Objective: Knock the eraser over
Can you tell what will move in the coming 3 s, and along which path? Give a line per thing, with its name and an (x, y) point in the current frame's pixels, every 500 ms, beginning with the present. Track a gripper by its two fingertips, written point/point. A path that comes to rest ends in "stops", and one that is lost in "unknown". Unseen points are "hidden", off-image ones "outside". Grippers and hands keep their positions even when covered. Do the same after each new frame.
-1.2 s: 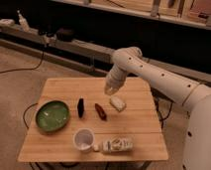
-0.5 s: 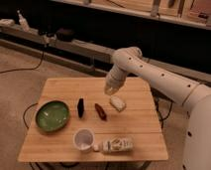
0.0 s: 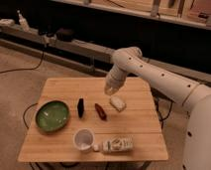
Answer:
robot's right gripper: (110, 96)/(107, 95) (110, 96)/(107, 95) (110, 96)/(107, 95) (105, 93)/(102, 92) (93, 91)/(90, 90) (82, 90)/(79, 90) (77, 97)/(74, 97)

